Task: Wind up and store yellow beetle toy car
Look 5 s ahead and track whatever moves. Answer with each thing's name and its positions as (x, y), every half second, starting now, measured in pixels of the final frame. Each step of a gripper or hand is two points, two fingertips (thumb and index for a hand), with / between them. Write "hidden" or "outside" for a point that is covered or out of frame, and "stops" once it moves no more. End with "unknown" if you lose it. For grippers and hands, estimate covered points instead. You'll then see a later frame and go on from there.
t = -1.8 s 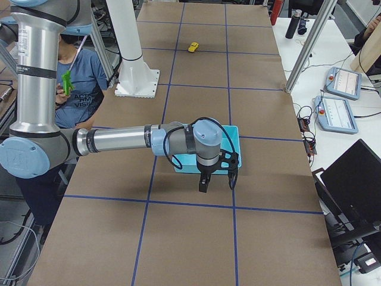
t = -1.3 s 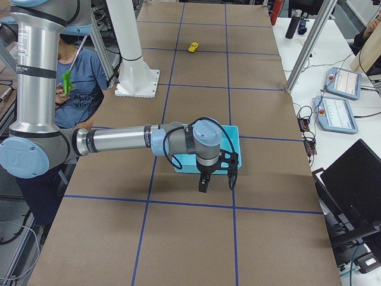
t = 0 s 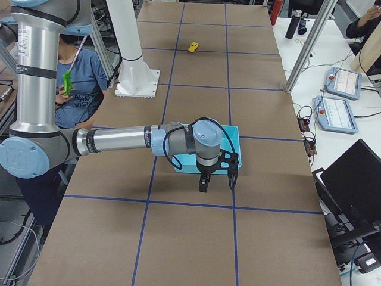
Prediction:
robot's left gripper: outside (223, 10)/(218, 14) (215, 28)/(207, 31) (204, 38)/(192, 39) (196, 42)/(185, 41) (195, 45)/(184, 42) (196, 47)/(186, 44) (198, 49)/(188, 46) stops

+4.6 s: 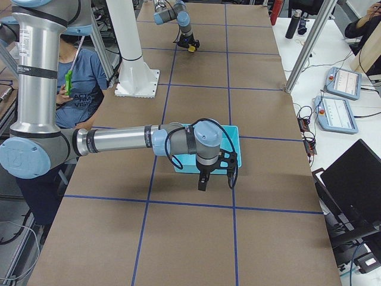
yellow beetle toy car: (193, 47) (193, 47) (193, 47) (194, 46) (204, 44) (214, 41) (222, 39) (222, 41) (222, 44) (221, 46) (218, 48)
human hand on the left: (64, 86)/(67, 91) (64, 86)/(67, 91) (65, 86)/(68, 92) (65, 86)/(68, 92) (65, 86)/(68, 92) (65, 86)/(68, 92) (66, 87)/(69, 93) (69, 93)/(72, 98) (71, 99)/(76, 104) (74, 103)/(79, 109) (71, 101)/(77, 107)
robot's left gripper: (198, 51)/(189, 48) (197, 51)/(189, 49) (196, 52)/(188, 50) (196, 52)/(190, 50) (207, 42)/(202, 41) (222, 36)/(215, 37) (226, 44)/(220, 44) (227, 49)/(221, 48) (227, 50)/(221, 49) (225, 51)/(219, 51) (221, 53)/(214, 52)

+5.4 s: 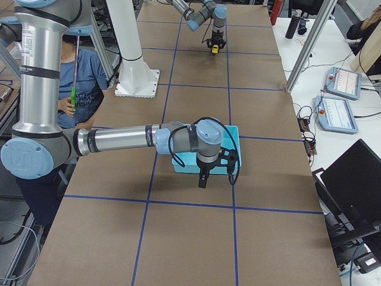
human hand on the left: (70, 98)/(74, 106) (72, 100)/(77, 107) (71, 99)/(76, 106) (69, 98)/(75, 106) (67, 100)/(73, 108) (65, 107)/(71, 115) (63, 115)/(69, 121) outside outside outside outside

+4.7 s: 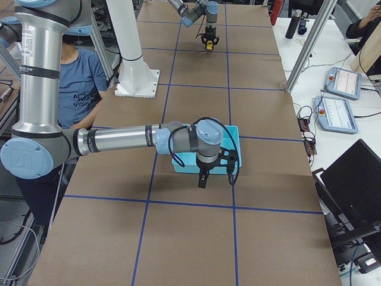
yellow beetle toy car: (210, 45) (210, 44) (210, 44) (210, 43) (210, 42) (210, 42) (210, 41) (210, 40) (210, 40) (206, 50) (200, 65)

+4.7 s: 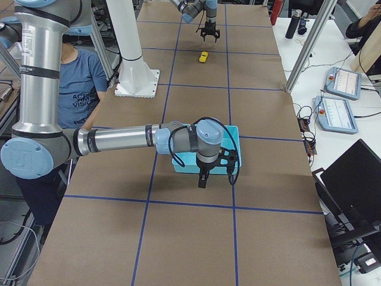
yellow beetle toy car: (204, 57) (197, 72) (191, 88) (186, 100) stops
robot's left gripper: (217, 44)/(206, 42) (217, 43)/(207, 42) (219, 40)/(209, 39) (224, 32)/(214, 33) (228, 16)/(220, 20) outside/(223, 3) outside outside stops
robot's right gripper: (206, 166)/(203, 185) (207, 165)/(203, 184) (208, 164)/(204, 184) (209, 142)/(207, 160) (206, 93)/(213, 107) (191, 79)/(204, 86) (177, 87)/(191, 90) (175, 97)/(189, 98) (178, 99)/(192, 100) stops

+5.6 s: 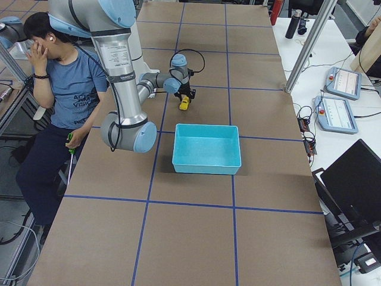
yellow beetle toy car: (185, 103) (189, 92) (194, 100) (199, 119) (204, 139) (207, 149) (207, 150) (207, 151) hidden hidden hidden
human hand on the right: (67, 144)/(70, 147) (67, 144)/(70, 147) outside outside outside outside outside (40, 106)/(42, 111) outside outside outside
robot's right gripper: (182, 100)/(191, 102) (186, 92)/(192, 93) (200, 83)/(207, 84) (200, 114)/(209, 115) (201, 140)/(210, 140) (202, 149)/(210, 149) (202, 148)/(210, 148) (199, 143)/(214, 143) (197, 133)/(214, 137) (208, 128)/(221, 141) (210, 154)/(211, 175)

